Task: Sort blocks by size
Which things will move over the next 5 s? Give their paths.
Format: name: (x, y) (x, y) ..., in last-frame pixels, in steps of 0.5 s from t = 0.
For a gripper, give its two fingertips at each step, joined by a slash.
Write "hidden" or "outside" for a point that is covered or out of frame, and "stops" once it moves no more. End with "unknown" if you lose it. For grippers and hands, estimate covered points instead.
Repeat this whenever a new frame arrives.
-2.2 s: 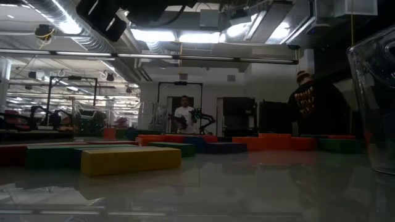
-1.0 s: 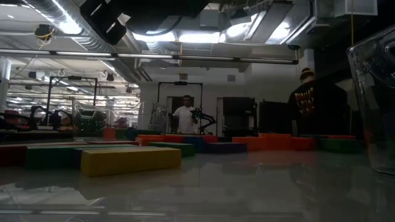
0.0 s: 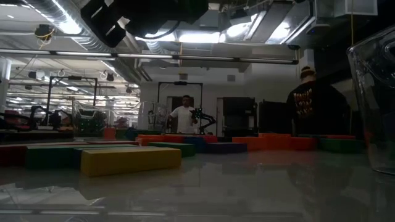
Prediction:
yellow wooden block: hidden hidden hidden hidden hidden hidden hidden hidden (15, 110) (173, 4) hidden
robot's left gripper: (192, 14)/outside (197, 31)/(212, 6) (199, 43)/(212, 16) (157, 52)/(159, 18) outside outside outside outside (30, 120)/(36, 116) outside outside

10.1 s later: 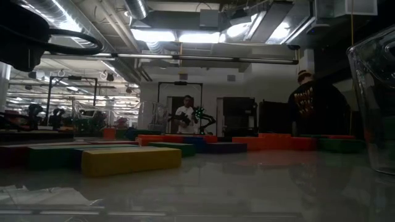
robot's left gripper: outside outside outside outside outside outside outside outside (207, 28)/outside (208, 27)/outside (199, 35)/outside

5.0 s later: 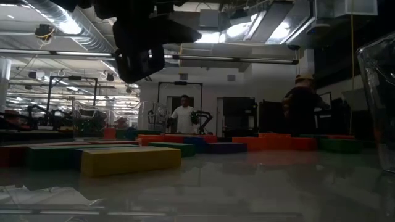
robot's left gripper: (199, 35)/outside (130, 101)/(129, 87) (112, 134)/(115, 133) (111, 143)/(115, 144) (117, 133)/(122, 133) (113, 152)/(119, 154) (114, 153)/(117, 155) (172, 50)/(175, 29) (210, 1)/outside outside outside

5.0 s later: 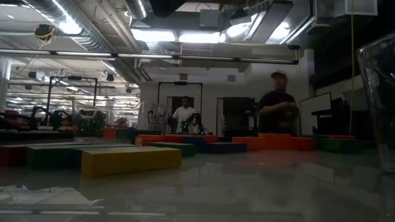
robot's left gripper: outside outside (241, 33)/(246, 17) (232, 82)/(238, 77) (245, 95)/(252, 92) (230, 87)/(235, 84) (179, 77)/(180, 72) (152, 82)/(152, 74) (151, 80)/(149, 72) stops
robot's right gripper: outside outside outside outside outside outside (285, 38)/(286, 38) (263, 88)/(267, 89) (260, 114)/(271, 115) (255, 129)/(267, 130) (254, 141)/(259, 141)

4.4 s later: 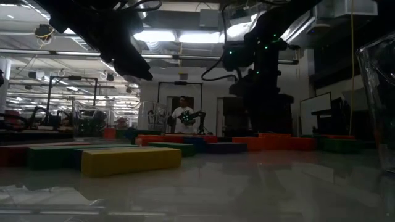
red wooden block: (204, 139) (204, 139) (204, 139) (204, 139) (204, 139) (204, 139) (204, 139) (204, 139) (205, 139) (213, 112) (223, 70)
dark blue wooden block: hidden hidden hidden (180, 81) (164, 88) (154, 125) hidden hidden hidden hidden hidden
robot's left gripper: (151, 78)/(148, 71) (151, 78)/(148, 70) (142, 66)/(138, 57) (134, 48)/(130, 36) (134, 48)/(130, 36) (134, 48)/(130, 36) (129, 56)/(124, 45) (129, 55)/(124, 44) (129, 55)/(124, 44) (129, 57)/(124, 46) (135, 72)/(133, 63)
robot's right gripper: (256, 126)/(268, 127) (256, 141)/(265, 141) (214, 124)/(219, 126) (173, 74)/(176, 78) (157, 80)/(161, 85) (151, 77)/(159, 86) (177, 89)/(181, 97) (199, 125)/(200, 124) (204, 141)/(205, 140) (212, 120)/(212, 121) (246, 14)/(240, 27)

